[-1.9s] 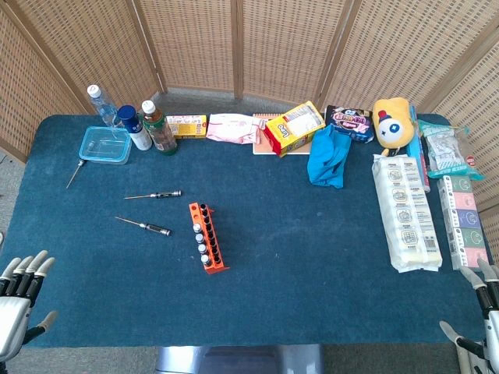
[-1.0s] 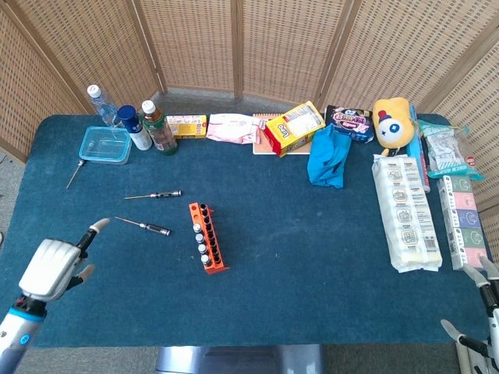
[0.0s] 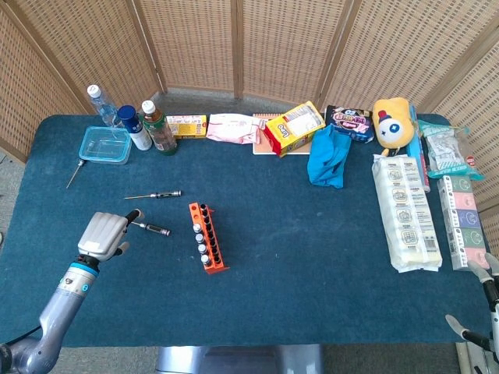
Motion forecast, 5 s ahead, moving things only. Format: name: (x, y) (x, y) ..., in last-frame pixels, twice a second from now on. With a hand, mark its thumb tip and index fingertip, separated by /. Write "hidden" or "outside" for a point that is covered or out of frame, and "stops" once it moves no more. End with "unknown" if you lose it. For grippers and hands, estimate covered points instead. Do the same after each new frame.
left hand: (128, 244)/(143, 217) (140, 241)/(152, 224) (146, 238)/(157, 223) (152, 237)/(163, 223) (157, 236)/(167, 223) (160, 237)/(169, 225) (161, 237)/(169, 226) (164, 237)/(171, 228) (164, 236)/(169, 229) stops
right hand: (447, 316)/(469, 262) (441, 317)/(462, 263) (441, 318)/(461, 263) (440, 318)/(460, 263) (440, 318)/(460, 263) (441, 318)/(462, 263) (440, 319)/(460, 263) stops

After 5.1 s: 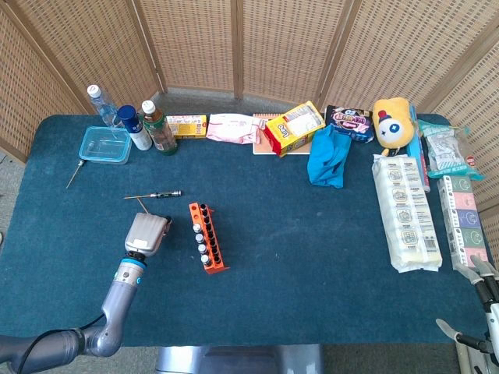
black-handled screwdriver: (153, 219) (131, 210) (135, 202) (155, 209) (167, 215) (174, 218) (182, 217) (179, 216) (185, 214) (187, 219) (185, 219)
left hand: (161, 235)/(166, 231) (135, 221)/(141, 214) (132, 213)/(138, 206) (145, 218)/(150, 211) (156, 221)/(162, 213) (163, 221)/(168, 213) (172, 220)/(177, 210) (171, 217)/(175, 210) (179, 216)/(184, 208) (180, 221)/(184, 213) (178, 221)/(182, 212)
right hand: (437, 319)/(456, 264) (428, 322)/(444, 266) (423, 323)/(437, 268) stops

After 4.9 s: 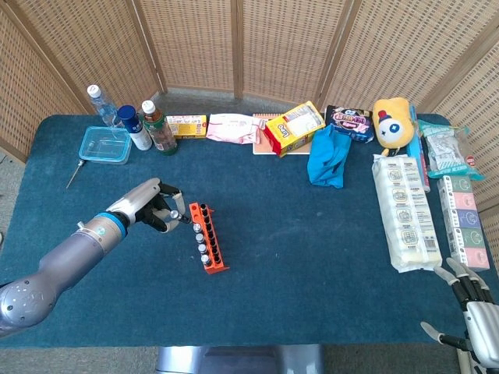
black-handled screwdriver: (185, 219) (184, 218) (184, 218) (183, 218) (185, 219) (187, 220) (189, 217) (192, 217) (194, 219) stops
left hand: (178, 221)/(182, 213) (177, 220)/(182, 212) (178, 220)/(182, 212) (178, 220)/(182, 212) (180, 221)/(184, 213) (183, 222)/(187, 213) (185, 218)/(189, 210) (189, 218)/(193, 210) (191, 219)/(195, 210) stops

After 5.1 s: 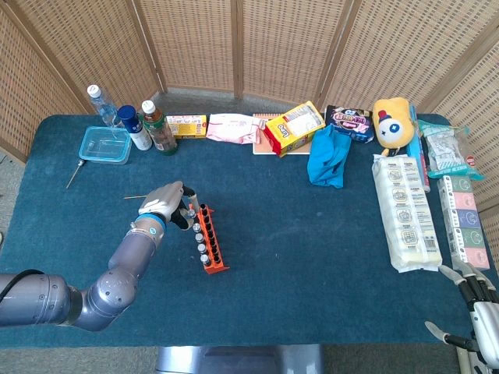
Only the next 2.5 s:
left hand: (193, 220)/(197, 211) (193, 220)/(197, 211) (194, 221)/(199, 211) (195, 220)/(201, 210) (189, 217)/(196, 192) (180, 215)/(187, 171)

